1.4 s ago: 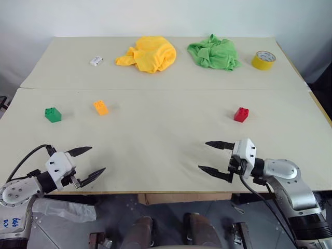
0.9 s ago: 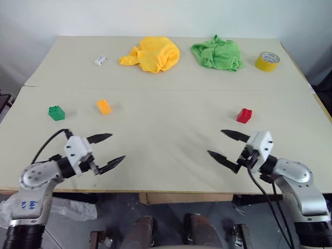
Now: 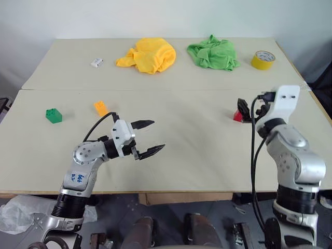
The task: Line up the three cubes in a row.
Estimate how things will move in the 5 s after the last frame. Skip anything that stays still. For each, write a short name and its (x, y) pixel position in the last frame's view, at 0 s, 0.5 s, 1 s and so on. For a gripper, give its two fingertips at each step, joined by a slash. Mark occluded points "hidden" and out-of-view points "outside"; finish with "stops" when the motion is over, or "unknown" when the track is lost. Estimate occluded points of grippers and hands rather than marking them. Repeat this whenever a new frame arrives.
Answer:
red toy brick: (241, 115) (240, 114) (217, 106) (193, 130) (187, 139) (189, 139) (191, 140) (187, 140) (188, 140) (193, 140) (192, 140)
green toy brick: (54, 116) (52, 117) (50, 118) (51, 117) (50, 117) (53, 116) (56, 114) (50, 117) (49, 114) (109, 117) (156, 140)
left gripper: (155, 122)/(165, 144) (151, 124)/(163, 146) (147, 125)/(158, 148) (139, 135)/(150, 157) (126, 131)/(140, 152) (58, 160)/(82, 167) (19, 145)/(47, 140) (30, 116)/(53, 112) (42, 114)/(55, 110) (104, 114)/(113, 122) (155, 134)/(157, 146)
right gripper: (261, 99)/(239, 99) (250, 110)/(234, 112) (223, 106)/(213, 111) (198, 125)/(194, 135) (191, 124)/(191, 143) (196, 118)/(194, 143) (198, 119)/(194, 144) (192, 106)/(186, 133) (195, 105)/(186, 131) (215, 115)/(206, 139) (229, 127)/(219, 150)

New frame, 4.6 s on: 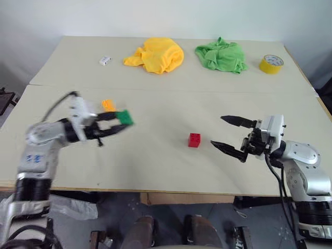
green toy brick: (124, 118) (163, 146) (162, 139) stops
orange toy brick: (108, 107) (104, 108) (105, 107) (104, 108) (106, 107) (105, 107) (106, 107) (106, 107) (110, 106) (131, 111) (140, 136)
left gripper: (119, 114)/(128, 125) (163, 140)/(164, 151) (161, 130)/(161, 144) (136, 125)/(139, 144) (41, 142)/(67, 147) (47, 129)/(73, 130) (86, 108)/(106, 106) (93, 106)/(112, 103) (105, 104)/(114, 104) (128, 104)/(134, 114) (140, 129)/(141, 140)
right gripper: (220, 117)/(211, 141) (231, 129)/(220, 153) (230, 129)/(219, 153) (222, 126)/(212, 151) (203, 117)/(195, 143) (202, 117)/(195, 142) (202, 122)/(194, 148) (201, 122)/(193, 147) (203, 124)/(194, 149) (209, 127)/(200, 152) (215, 131)/(205, 156)

